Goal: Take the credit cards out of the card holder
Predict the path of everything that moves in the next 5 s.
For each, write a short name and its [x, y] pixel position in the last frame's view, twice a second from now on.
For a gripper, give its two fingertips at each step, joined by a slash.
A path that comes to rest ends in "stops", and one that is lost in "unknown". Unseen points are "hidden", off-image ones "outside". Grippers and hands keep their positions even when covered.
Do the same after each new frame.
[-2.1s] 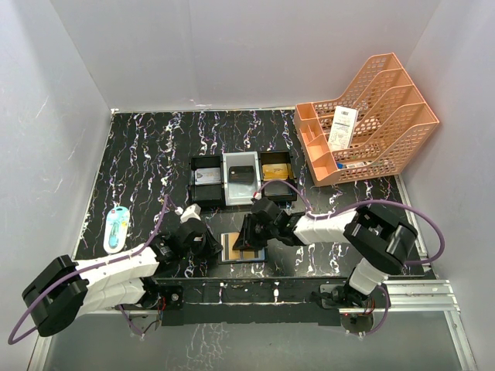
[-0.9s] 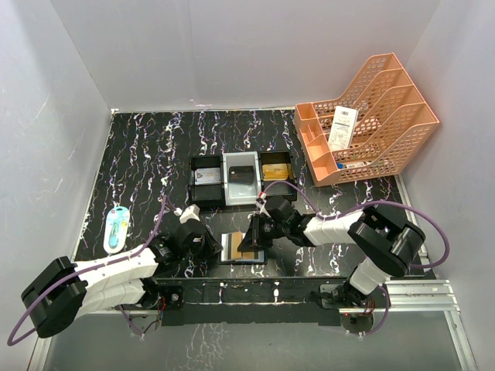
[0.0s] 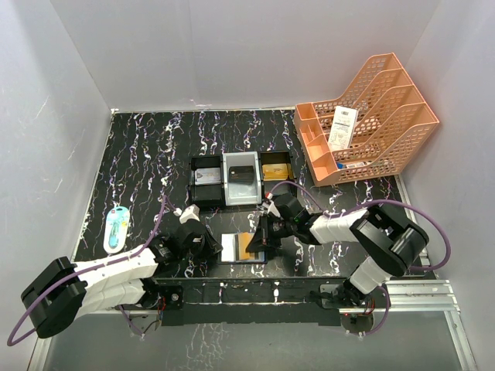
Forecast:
gold credit card: [247, 246] [244, 246] [238, 247] [240, 246] [244, 245] [246, 245] [248, 244] [248, 243] [248, 241] [258, 232] [273, 223]
robot's left gripper: [220, 248]/[221, 247] [221, 249]/[229, 247] [228, 251]/[231, 251] [224, 251]/[227, 250] [225, 250]/[228, 249] [231, 248]/[234, 247] [234, 246]/[236, 246] [232, 247]/[234, 246] [227, 248]/[230, 247] [219, 249]/[227, 247] [237, 242]/[248, 241]
robot's right gripper: [246, 250]/[247, 250] [243, 250]/[244, 250] [238, 251]/[239, 252] [240, 250]/[241, 250] [247, 248]/[248, 248] [246, 247]/[247, 248] [245, 246]/[248, 247] [241, 244]/[243, 245] [243, 242]/[244, 242] [253, 233]/[254, 233] [270, 222]/[271, 222]

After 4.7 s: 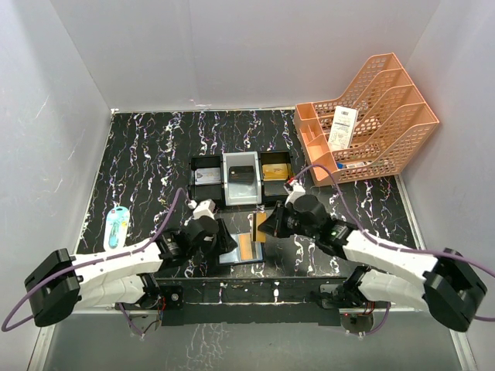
gold credit card: [264, 227] [279, 220] [284, 204] [280, 192] [276, 181] [273, 172] [274, 173] hidden hidden hidden [275, 172]
robot's left gripper: [226, 246]/[236, 243] [234, 246]/[243, 244] [223, 247]/[235, 243] [203, 246]/[228, 239] [181, 218]/[206, 207] [174, 216]/[200, 205] [171, 217]/[198, 207] [171, 217]/[198, 206] [173, 218]/[199, 207] [178, 218]/[204, 208] [178, 209]/[202, 199]
robot's right gripper: [259, 227]/[260, 227] [276, 219]/[277, 218] [282, 204]/[283, 203] [295, 171]/[296, 170] [282, 166]/[283, 165] [277, 166]/[277, 165] [273, 167]/[274, 165] [273, 170]/[274, 165] [273, 175]/[275, 168] [271, 169]/[274, 159] [272, 144]/[296, 132]

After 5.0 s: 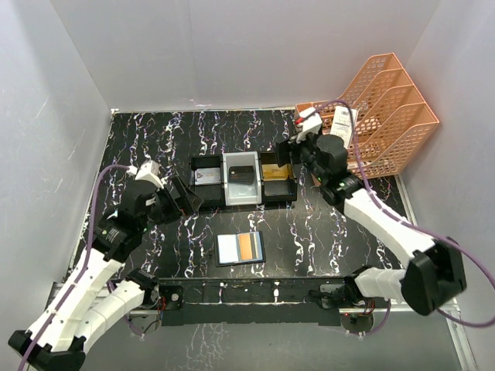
robot's left gripper: [178, 208]/[202, 198] [195, 208]/[215, 198] [212, 222]/[228, 213] [228, 236]/[242, 231] [229, 237]/[241, 233] [232, 246]/[243, 242] [233, 248]/[241, 244] [237, 247]/[241, 245] stops
robot's right gripper: [272, 145]/[297, 133] [276, 184]/[293, 188] [266, 211]/[282, 218] [254, 235]/[263, 238] [253, 242]/[257, 243] stops

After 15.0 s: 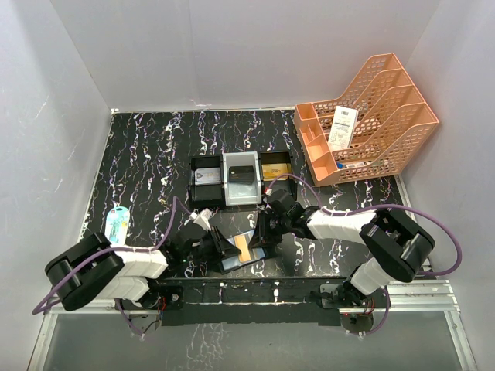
gold credit card: [245, 248] [246, 247] [246, 247] [244, 249] [241, 249] [241, 250] [241, 250] [239, 250] [235, 250] stops
robot's right gripper: [249, 246]/[252, 246] [247, 247]/[250, 247] [250, 244]/[255, 244] [250, 245]/[253, 245] [249, 245]/[253, 245] [245, 245]/[250, 246] [245, 247]/[249, 248] [244, 247]/[248, 248] [245, 247]/[249, 247] [240, 242]/[245, 242] [240, 247]/[244, 248]

